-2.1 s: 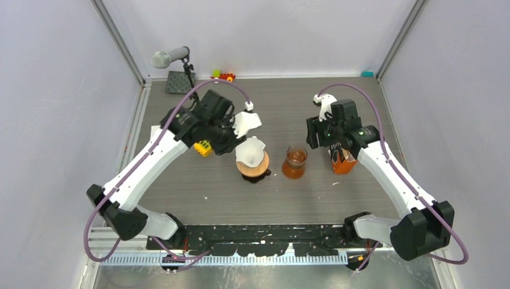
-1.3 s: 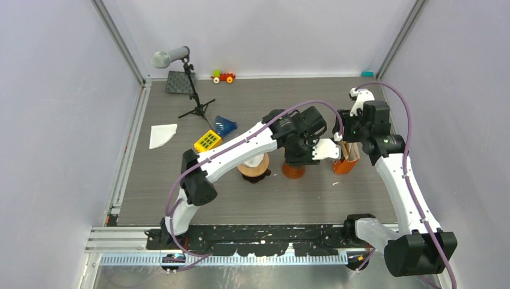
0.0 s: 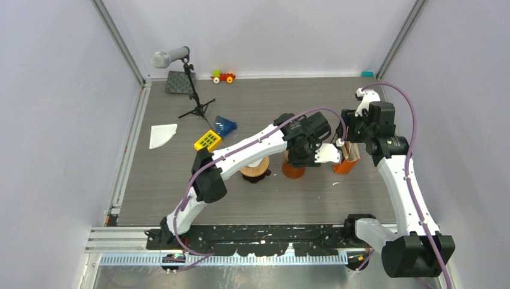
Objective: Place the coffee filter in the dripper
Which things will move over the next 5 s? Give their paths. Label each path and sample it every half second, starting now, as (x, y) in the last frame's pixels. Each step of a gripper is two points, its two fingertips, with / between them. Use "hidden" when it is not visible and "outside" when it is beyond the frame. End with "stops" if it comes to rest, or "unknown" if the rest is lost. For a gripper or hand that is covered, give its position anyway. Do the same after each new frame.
blue ribbed dripper: (226, 126) (226, 126) (226, 126) (226, 126) (226, 126) (226, 126) (226, 126) (227, 126) (228, 125) (228, 120) (266, 110)
robot's left gripper: (298, 158)/(298, 166) (297, 157)/(296, 166) (297, 155)/(296, 167) (291, 135)/(291, 155) (227, 110)/(240, 124) (210, 118)/(224, 124) (219, 128)/(228, 131) (226, 124)/(231, 125) (227, 125)/(232, 126) (229, 125)/(230, 125) (259, 110)/(259, 111)

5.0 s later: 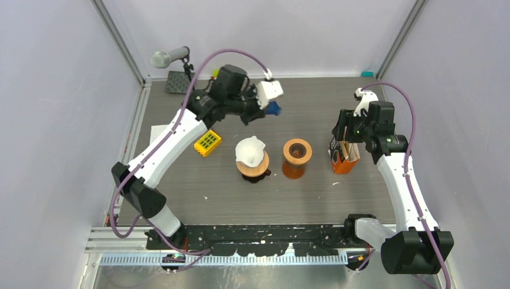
blue ribbed dripper: (270, 109) hidden hidden (296, 138) (297, 139) stops
robot's left gripper: (263, 113)/(264, 115) (290, 151)/(290, 153) stops
robot's right gripper: (334, 131)/(349, 131) (334, 127)/(348, 129) (330, 127)/(343, 129) (326, 118)/(338, 119) (320, 124)/(330, 124) (307, 134)/(316, 132) (306, 139)/(310, 138) (306, 139)/(306, 139) stops

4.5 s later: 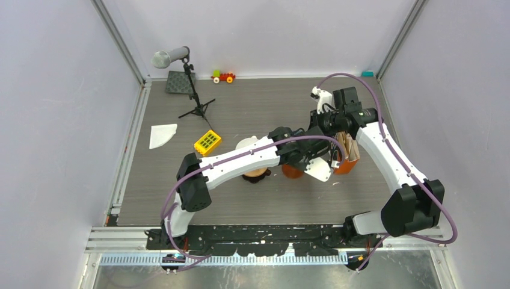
robot's left gripper: (291, 153)/(291, 154) (291, 153)/(291, 154) (293, 152)/(289, 160) (296, 143)/(290, 159) (270, 105)/(278, 131) (244, 114)/(258, 133) stops
robot's right gripper: (305, 140)/(305, 140) (305, 139)/(305, 139) (305, 138)/(311, 135) (316, 123)/(329, 120) (346, 125)/(357, 124) (349, 135)/(355, 134) (350, 139)/(353, 138) (352, 138)/(352, 138) (354, 133)/(354, 133) (351, 133)/(359, 132) (350, 140)/(352, 140)

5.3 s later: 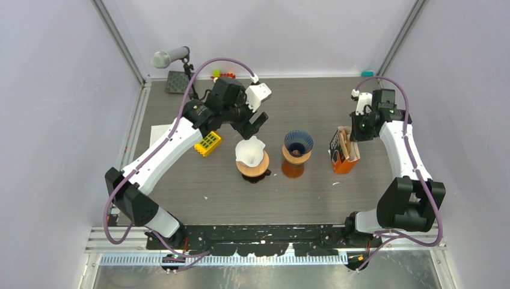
white paper coffee filter: (351, 148) (351, 148) (351, 148) (351, 148) (351, 148) (353, 146) (354, 145) (357, 135) (366, 104) (327, 106) (292, 128)
robot's left gripper: (243, 112)/(258, 130) (243, 111)/(258, 129) (244, 111)/(258, 130) (244, 112)/(258, 130) (244, 112)/(258, 130) (245, 112)/(259, 131) (245, 112)/(259, 131) (245, 112)/(259, 131) (247, 106)/(262, 124) (264, 103)/(276, 122) (272, 110)/(272, 137)
robot's right gripper: (351, 139)/(351, 139) (356, 131)/(358, 130) (354, 133)/(359, 132) (357, 126)/(363, 125) (354, 130)/(358, 129) (355, 131)/(358, 131) (356, 134)/(356, 134) (364, 124)/(364, 124) (374, 98)/(374, 98) (327, 98)/(327, 98) (299, 123)/(299, 123)

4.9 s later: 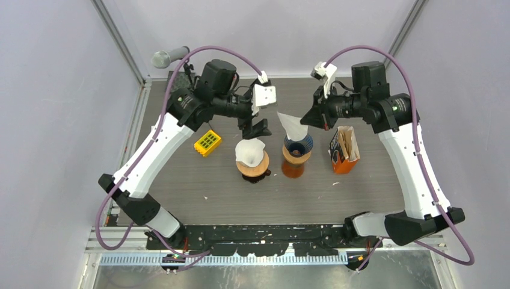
white paper coffee filter: (292, 127) (289, 140) (286, 144) (285, 148) (278, 140) (272, 131) stops
robot's left gripper: (271, 108)/(272, 134) (279, 123)/(277, 142) (282, 134)/(281, 142) (284, 142)/(284, 143) (267, 135)/(267, 136) (269, 127)/(269, 127) stops
robot's right gripper: (301, 120)/(301, 120) (295, 133)/(295, 133) (296, 135)/(296, 135) (296, 133)/(297, 132) (296, 140)/(300, 131) (288, 148)/(289, 142) stops

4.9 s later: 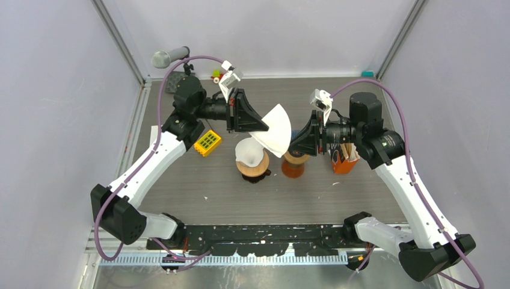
white paper coffee filter: (273, 131) (273, 132) (273, 133) (273, 134) (273, 135) (273, 134) (273, 134) (274, 131) (278, 124) (285, 113) (298, 100)
robot's left gripper: (269, 126)/(269, 127) (269, 127)/(269, 127) (269, 128)/(269, 128) (268, 129)/(268, 129) (268, 130)/(267, 131) (268, 130)/(267, 131) (268, 130)/(267, 131) (268, 130)/(268, 130) (269, 130)/(269, 130) (266, 98)/(274, 113) (279, 108)/(296, 125)
robot's right gripper: (288, 147)/(289, 143) (288, 149)/(288, 145) (286, 149)/(287, 145) (292, 147)/(293, 143) (293, 150)/(293, 146) (290, 146)/(290, 142) (289, 145)/(289, 142) (283, 143)/(283, 140) (281, 137)/(281, 137) (294, 113)/(294, 113) (299, 107)/(299, 107)

